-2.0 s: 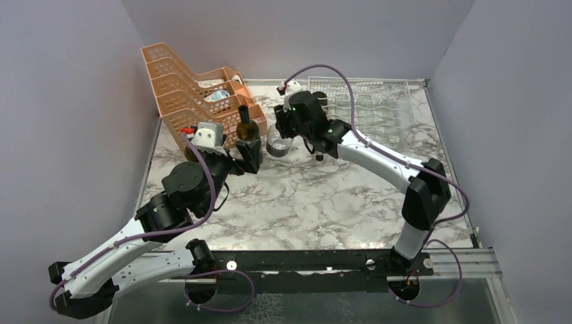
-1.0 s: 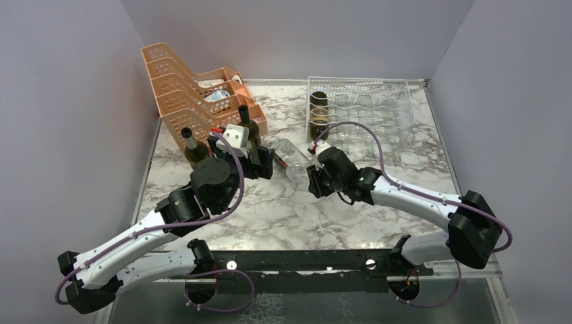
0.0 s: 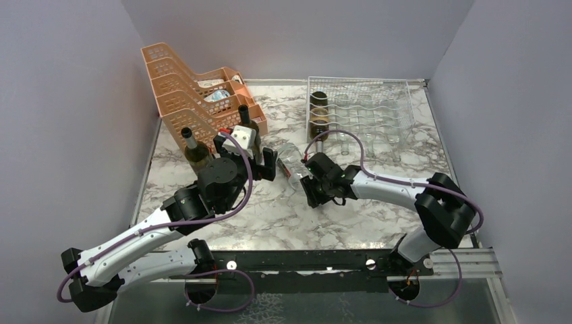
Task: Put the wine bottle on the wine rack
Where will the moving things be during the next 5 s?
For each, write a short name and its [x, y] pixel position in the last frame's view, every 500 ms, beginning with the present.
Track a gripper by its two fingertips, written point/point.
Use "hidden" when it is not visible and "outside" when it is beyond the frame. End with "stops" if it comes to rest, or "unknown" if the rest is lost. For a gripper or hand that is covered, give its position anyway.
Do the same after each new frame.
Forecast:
clear glass bottle: [293, 166] [292, 164] [291, 163] [295, 164] [300, 163] [304, 137] [315, 101] [325, 94] [323, 94] stops
robot's right gripper: [309, 203]/[320, 197] [302, 196]/[312, 191] [303, 193]/[310, 190] [307, 194]/[314, 190] [313, 195]/[320, 191] [313, 177]/[321, 174] [326, 124]/[334, 123] [324, 122]/[332, 123] [316, 116]/[323, 118] [313, 116]/[321, 119] [314, 103]/[331, 108]

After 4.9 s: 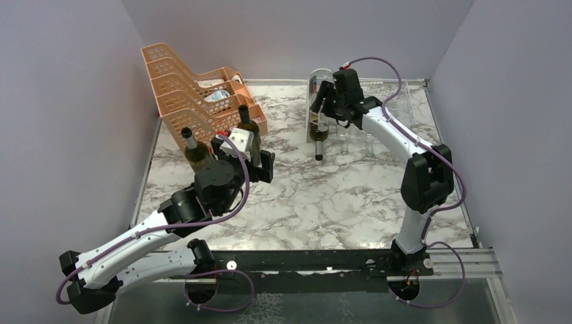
olive green wine bottle: [249, 140] [249, 140] [249, 140] [249, 140] [259, 139] [277, 139] [298, 156] [304, 168] [308, 177] [313, 182] [309, 173]
robot's left gripper: [243, 144]/[273, 153] [235, 134]/[267, 143] [216, 123]/[250, 130] [209, 125]/[242, 131] [209, 129]/[242, 134] [230, 141]/[261, 148] [272, 161]/[296, 175] [296, 166]/[315, 186] [311, 178]/[320, 200] [308, 177]/[316, 201] [311, 153]/[312, 175]
robot's right gripper: [313, 108]/[329, 113] [314, 94]/[330, 95] [258, 123]/[274, 114] [236, 117]/[248, 109] [239, 116]/[245, 112] [269, 113]/[277, 109] [299, 125]/[307, 122] [307, 141]/[314, 137] [312, 154]/[317, 148] [311, 162]/[323, 149] [332, 177]/[346, 163]

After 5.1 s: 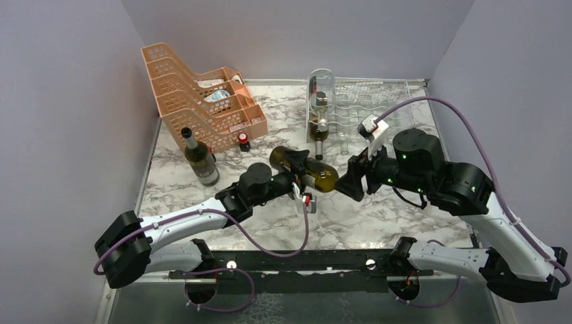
olive green wine bottle: [307, 170] [303, 170] [302, 170] [306, 161] [321, 132] [348, 91] [373, 84] [354, 100] [349, 103] stops
robot's left gripper: [310, 152]/[311, 173] [311, 153]/[308, 171] [310, 154]/[306, 172] [309, 152]/[305, 173] [305, 143]/[307, 166] [284, 126]/[307, 149] [274, 147]/[302, 158] [271, 154]/[298, 166] [272, 153]/[298, 166] [272, 149]/[299, 162] [262, 125]/[293, 138]
robot's right gripper: [335, 182]/[349, 169] [330, 199]/[342, 188] [329, 202]/[335, 197] [329, 201]/[335, 196] [339, 178]/[346, 174] [351, 129]/[360, 128] [366, 120]/[374, 121] [351, 133]/[358, 134] [346, 132]/[353, 133] [340, 125]/[355, 128] [346, 112]/[361, 113]

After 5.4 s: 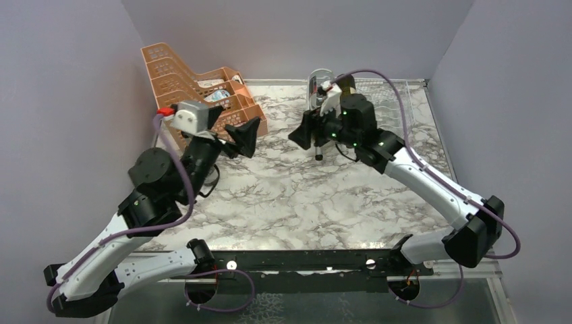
dark wine bottle with silver neck: [201, 159] [201, 159] [201, 159] [207, 161] [233, 163] [276, 161] [308, 168] [318, 177] [317, 183] [312, 187] [309, 177]
robot's left gripper: [225, 106]/[260, 117] [200, 102]/[235, 113] [195, 103]/[231, 113] [194, 103]/[230, 113] [195, 103]/[231, 112] [214, 116]/[248, 124] [278, 170]/[299, 189] [301, 177]/[315, 201] [306, 174]/[319, 199] [314, 179]/[321, 203] [309, 166]/[318, 191]
robot's right gripper: [290, 135]/[304, 128] [218, 151]/[230, 139] [184, 146]/[195, 133] [184, 138]/[189, 133] [220, 139]/[225, 134] [269, 129]/[276, 124] [309, 138]/[316, 135] [316, 147]/[323, 143] [316, 157]/[322, 151] [312, 167]/[316, 160] [316, 173]/[327, 154]

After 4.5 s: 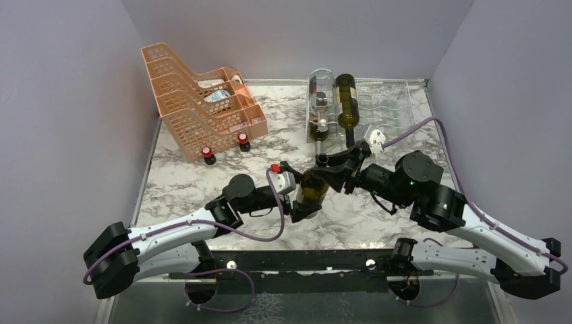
dark wine bottle with silver neck: [312, 187] [310, 178] [294, 164] [281, 168] [275, 168] [275, 167] [288, 147] [322, 89] [369, 75] [382, 104] [373, 109]
robot's left gripper: [313, 178]/[321, 203] [310, 168]/[319, 193] [293, 149]/[299, 172] [285, 155]/[282, 174] [284, 157]/[280, 174] [283, 158]/[278, 175] [281, 152]/[280, 173] [273, 127]/[293, 154] [275, 153]/[299, 170] [279, 159]/[303, 175] [279, 162]/[303, 176]
robot's right gripper: [312, 167]/[316, 160] [315, 173]/[326, 155] [326, 172]/[340, 157] [310, 193]/[325, 179] [300, 205]/[313, 194] [300, 202]/[306, 197] [307, 188]/[314, 183] [325, 138]/[334, 134] [360, 115]/[368, 114] [377, 133]/[385, 134] [368, 138]/[375, 139]

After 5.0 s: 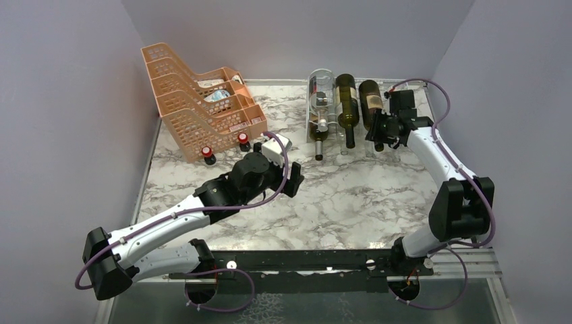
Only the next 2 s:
robot's left gripper: [279, 162]/[303, 176] [277, 161]/[303, 172] [271, 156]/[297, 167] [249, 139]/[279, 151] [204, 130]/[237, 141]
robot's right gripper: [368, 138]/[375, 139] [364, 134]/[375, 136] [361, 127]/[385, 130] [381, 130]/[407, 138] [412, 138]/[442, 146]

